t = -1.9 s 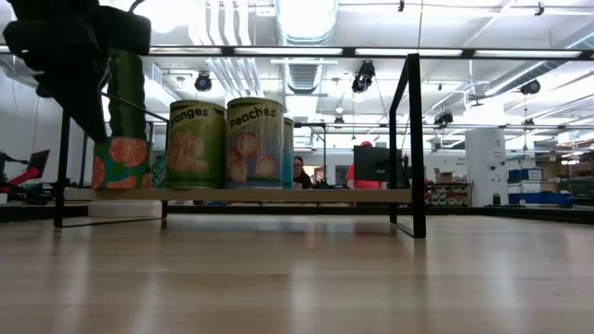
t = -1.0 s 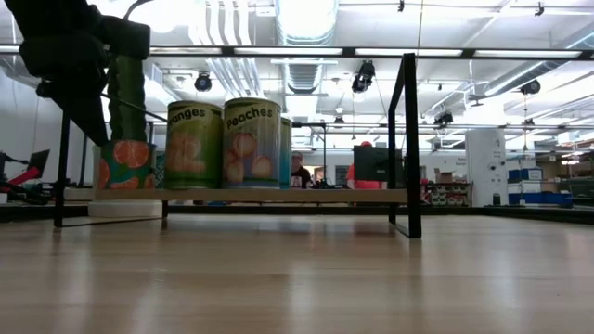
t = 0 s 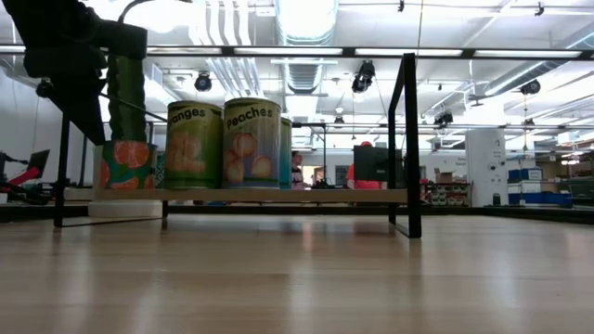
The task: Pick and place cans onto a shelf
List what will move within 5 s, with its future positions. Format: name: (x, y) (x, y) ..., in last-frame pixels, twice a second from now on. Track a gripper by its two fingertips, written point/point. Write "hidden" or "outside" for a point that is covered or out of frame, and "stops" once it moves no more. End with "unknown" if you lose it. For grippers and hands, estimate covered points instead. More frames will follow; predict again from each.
short green oranges can: (127, 165) (127, 165) (127, 165) (127, 165) (127, 165) (127, 165) (126, 165) (124, 164) (124, 164) (121, 164) (114, 163)
robot's left gripper: (101, 144)/(101, 144) (109, 126)/(109, 126) (93, 119)/(93, 119) (113, 113)/(113, 113) (128, 137)/(128, 137) (142, 127)/(142, 127) (130, 145)/(130, 145) (134, 123)/(134, 123) (142, 125)/(142, 125) (128, 145)/(128, 145) (130, 137)/(130, 137)

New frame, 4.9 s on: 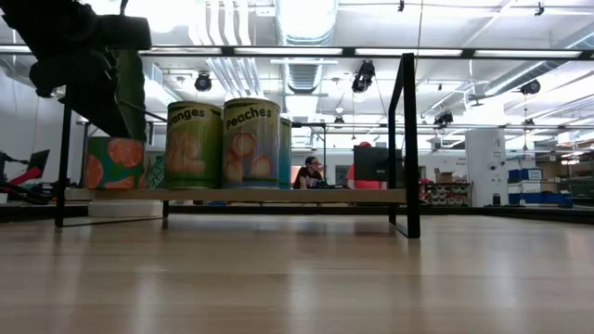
robot's left gripper: (129, 143)/(129, 143) (93, 134)/(93, 134) (102, 145)/(102, 145) (153, 62)/(153, 62) (123, 41)/(123, 41) (65, 144)/(65, 144) (89, 144)/(89, 144) (103, 140)/(103, 140) (111, 117)/(111, 117) (121, 76)/(121, 76) (102, 100)/(102, 100)
robot's right gripper: outside outside outside outside outside outside outside outside outside (348, 4)/(348, 4) outside

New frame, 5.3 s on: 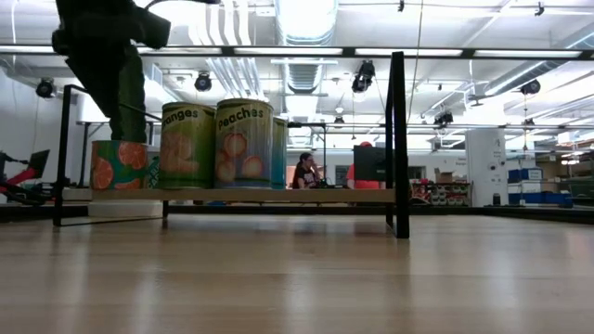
robot's left gripper: (111, 118)/(111, 118) (132, 127)/(132, 127) (133, 139)/(133, 139) (116, 146)/(116, 146) (119, 140)/(119, 140) (92, 132)/(92, 132) (96, 142)/(96, 142) (134, 130)/(134, 130) (145, 138)/(145, 138) (136, 144)/(136, 144) (131, 125)/(131, 125)

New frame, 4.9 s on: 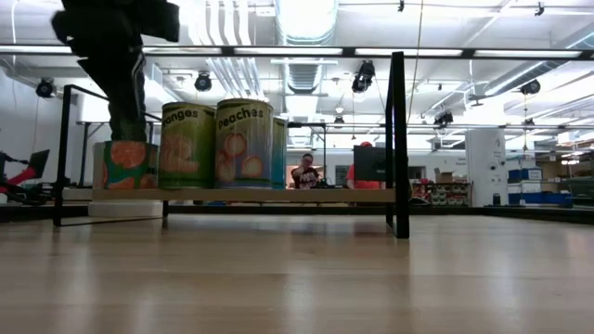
robot's left gripper: (136, 122)/(136, 122) (118, 143)/(118, 143) (115, 137)/(115, 137) (132, 143)/(132, 143) (118, 130)/(118, 130) (114, 141)/(114, 141) (91, 138)/(91, 138) (140, 127)/(140, 127) (133, 147)/(133, 147) (137, 130)/(137, 130) (135, 140)/(135, 140)

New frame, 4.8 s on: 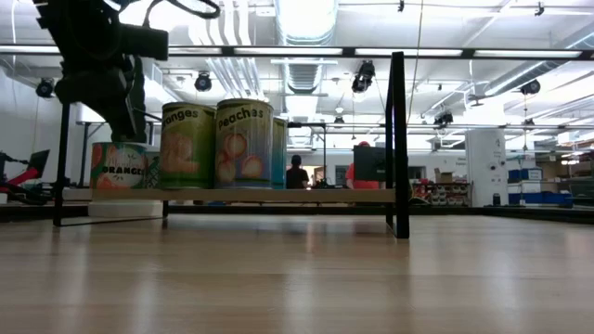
robot's left gripper: (133, 135)/(133, 135) (138, 144)/(138, 144) (126, 146)/(126, 146) (98, 132)/(98, 132) (103, 149)/(103, 149) (121, 130)/(121, 130) (143, 133)/(143, 133) (126, 151)/(126, 151) (120, 126)/(120, 126) (80, 156)/(80, 156) (98, 149)/(98, 149)

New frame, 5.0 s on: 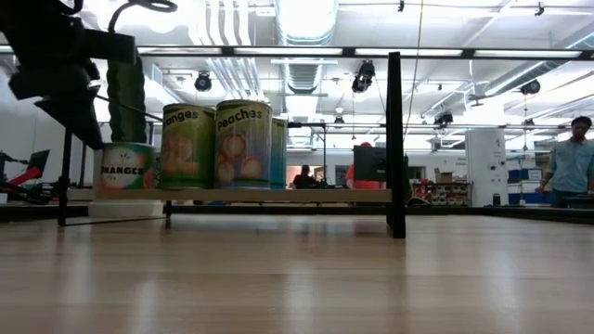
short green oranges can: (127, 166) (139, 167) (146, 167) (146, 167) (146, 167) (146, 167) (146, 167) (146, 167) (142, 167) stops
wooden shelf with black frame: (239, 181) (254, 181) (262, 181) stops
tall green oranges can: (189, 147) (201, 147) (207, 147) stops
tall peaches can: (243, 145) (256, 145) (264, 145) stops
tall blue can: (265, 153) (276, 154) (281, 154) stops
short teal can: (164, 171) (175, 171) (180, 171) stops
robot's left gripper: (98, 149)/(98, 149) (104, 148)/(104, 148) (131, 97)/(131, 97) (126, 103)/(126, 103) (127, 103)/(127, 103) (115, 99)/(115, 99) (136, 76)/(136, 76) (143, 128)/(143, 128) (135, 155)/(135, 155) (145, 135)/(145, 135) (190, 52)/(190, 52)
robot's right gripper: outside outside (393, 1)/(393, 1) (392, 2)/(392, 2) (392, 2)/(392, 3) (392, 2)/(392, 2) (391, 1)/(391, 1) (391, 1)/(391, 1) (391, 1)/(391, 1) (391, 1)/(391, 1) outside

